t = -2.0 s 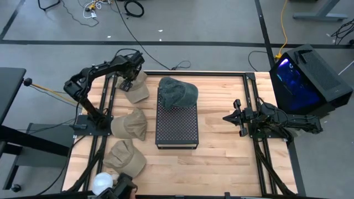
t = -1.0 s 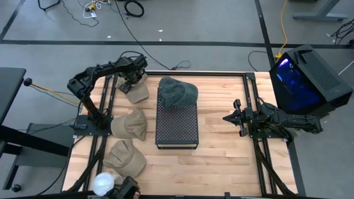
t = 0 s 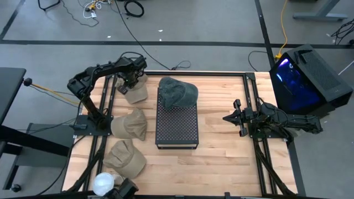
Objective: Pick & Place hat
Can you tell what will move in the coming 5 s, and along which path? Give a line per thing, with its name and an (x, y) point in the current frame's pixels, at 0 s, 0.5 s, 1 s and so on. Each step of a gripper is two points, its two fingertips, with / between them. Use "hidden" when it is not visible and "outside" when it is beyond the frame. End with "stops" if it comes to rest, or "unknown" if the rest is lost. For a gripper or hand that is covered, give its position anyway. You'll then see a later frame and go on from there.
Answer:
tan baseball cap: (133, 87) (132, 86) (131, 78) (131, 66) (134, 54) (140, 51) (150, 57) (159, 64) (168, 82) (171, 105) (174, 122)
robot's left gripper: (133, 87)/(133, 87) (131, 85)/(131, 84) (127, 77)/(127, 77) (126, 63)/(126, 63) (127, 49)/(128, 49) (134, 42)/(134, 42) (143, 46)/(143, 46) (152, 60)/(152, 60) (160, 76)/(160, 76) (163, 100)/(163, 100) (167, 118)/(167, 118)

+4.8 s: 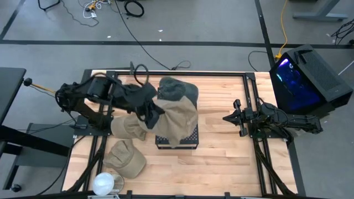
tan baseball cap: (171, 119) (179, 127) (183, 125) (185, 122) (186, 118) (188, 114) (192, 122) (187, 123) (186, 122) (186, 121) (188, 124)
robot's left gripper: (164, 113)/(164, 113) (173, 121)/(174, 121) (178, 118)/(178, 118) (179, 116)/(179, 116) (181, 111)/(181, 111) (182, 109)/(182, 109) (187, 116)/(187, 116) (181, 118)/(181, 118) (181, 117)/(182, 117) (182, 116)/(182, 116) (183, 121)/(183, 121)

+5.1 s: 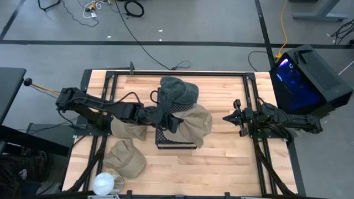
tan baseball cap: (188, 124) (185, 123) (181, 122) (181, 123) (181, 123) (181, 124) (180, 126) stops
dark green baseball cap: (179, 91) (179, 91) (178, 87) (177, 79) stops
robot's left gripper: (183, 120)/(183, 120) (179, 118)/(179, 118) (175, 118)/(175, 118) (175, 119)/(175, 119) (175, 119)/(176, 120) (175, 121)/(175, 122) stops

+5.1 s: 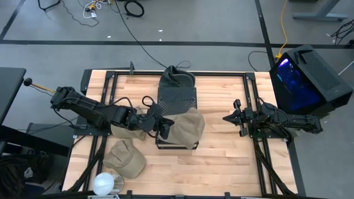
robot's left gripper: (173, 121)/(174, 123) (173, 121)/(175, 123) (167, 115)/(168, 117) (156, 116)/(158, 121) (147, 118)/(149, 126) (136, 117)/(139, 125) (130, 121)/(133, 127) (131, 117)/(135, 123) (131, 119)/(134, 125) stops

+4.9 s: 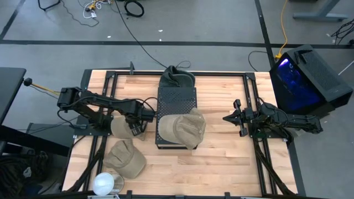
tan baseball cap: (130, 125) (130, 125) (130, 125) (131, 125) (131, 122) (133, 118) (140, 113) (151, 110) (162, 116) (170, 118) (176, 119)
robot's left gripper: (132, 121)/(133, 124) (132, 122)/(133, 123) (132, 123)/(133, 123) (132, 122)/(132, 122) (131, 118)/(131, 118) (131, 116)/(131, 116) (136, 111)/(136, 111) (147, 108)/(147, 108) (158, 112)/(158, 112) (166, 114)/(166, 114) (171, 113)/(171, 113)

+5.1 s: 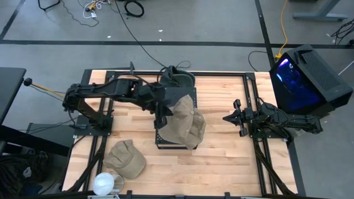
robot's left gripper: (172, 114)/(172, 114) (175, 118)/(175, 118) (176, 118)/(176, 118) (176, 118)/(176, 118) (177, 118)/(177, 118) (177, 116)/(178, 119) (175, 113)/(176, 120) (164, 119)/(164, 125) (150, 132)/(149, 139) (145, 137)/(143, 143) (143, 143)/(141, 149)

